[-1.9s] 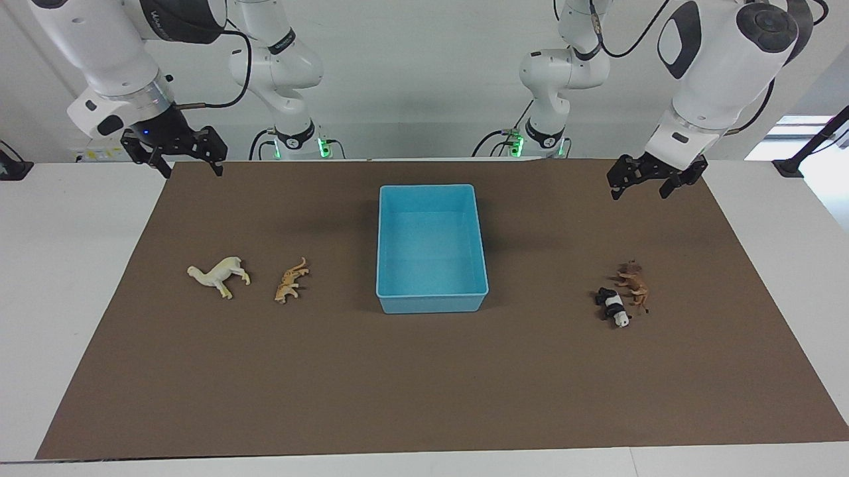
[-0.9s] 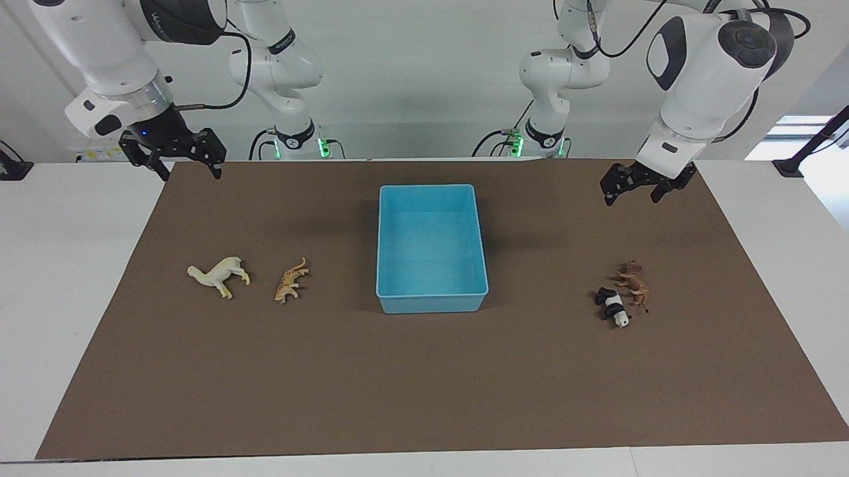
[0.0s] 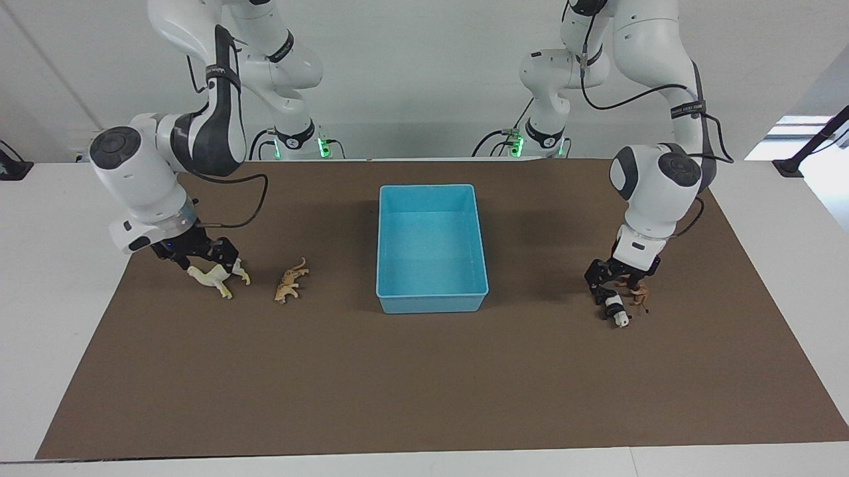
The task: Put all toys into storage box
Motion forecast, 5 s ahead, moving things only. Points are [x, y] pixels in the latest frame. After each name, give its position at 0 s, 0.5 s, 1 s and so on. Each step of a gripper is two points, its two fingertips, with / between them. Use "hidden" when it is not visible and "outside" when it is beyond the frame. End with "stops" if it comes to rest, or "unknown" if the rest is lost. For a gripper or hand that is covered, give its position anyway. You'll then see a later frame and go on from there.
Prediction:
cream toy horse: [220, 276] [220, 276] [220, 276] [221, 275] [226, 273] [232, 270] [248, 270] [355, 248] [411, 247] [415, 264] [418, 272]
toy panda: [613, 306] [613, 306] [613, 306] [608, 301] [525, 265] [449, 234] [443, 238] [443, 224] stops
robot's left gripper: [596, 294]/[630, 287] [591, 306]/[624, 299] [592, 306]/[618, 300] [598, 297]/[618, 292] [516, 255]/[535, 246] [429, 233]/[448, 225] [440, 221]/[472, 207] [581, 231]/[618, 225] [624, 272]/[662, 269] [626, 295]/[663, 293] [621, 292]/[654, 290]
robot's right gripper: [189, 268]/[229, 271] [195, 267]/[226, 281] [202, 264]/[230, 279] [209, 270]/[227, 279] [210, 268]/[224, 274] [229, 261]/[245, 267] [247, 260]/[262, 267] [360, 236]/[375, 243] [409, 239]/[424, 246] [410, 251]/[426, 258] [385, 246]/[417, 263]

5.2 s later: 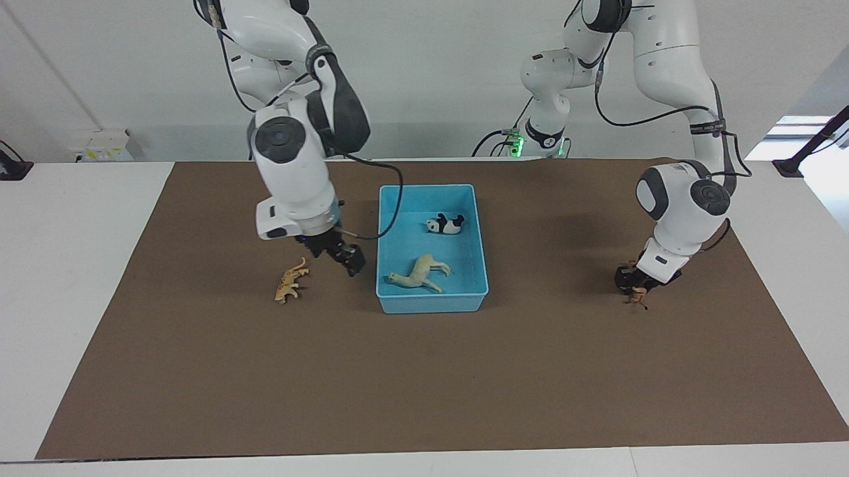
orange toy tiger: [291, 281] [291, 281] [291, 281] [291, 281] [291, 281] [291, 281] [291, 281] [286, 279] [345, 260] [408, 249] [395, 276]
brown toy lion: [634, 285] [606, 263] [469, 229] [449, 236] [448, 253] stops
robot's left gripper: [627, 291]/[646, 290] [601, 274]/[614, 270] [466, 238]/[478, 231] [439, 236]/[460, 224] [505, 210]/[537, 193] [597, 179]/[637, 172] [617, 179]/[658, 176] [616, 189]/[658, 187] [612, 191]/[654, 190] stops
robot's right gripper: [319, 256]/[352, 273] [253, 264]/[287, 273] [253, 273]/[288, 277] [259, 271]/[293, 273] [262, 272]/[295, 274] [269, 277]/[300, 279] [274, 281]/[300, 282] [280, 279]/[292, 280] [335, 247]/[348, 250] [406, 240]/[423, 244] [363, 249]/[402, 259]

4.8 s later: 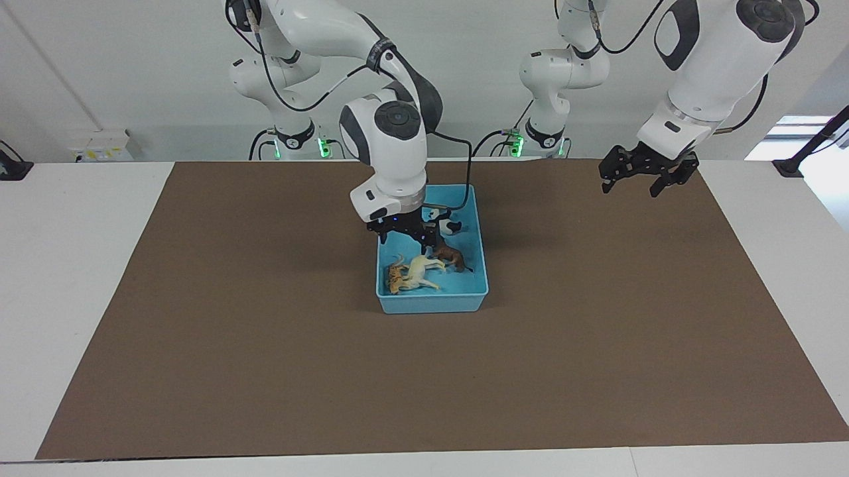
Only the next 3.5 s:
robot's right gripper: [386, 243]/[422, 253] [281, 250]/[325, 255] [193, 228]/[238, 231] [180, 197]/[228, 199] stops

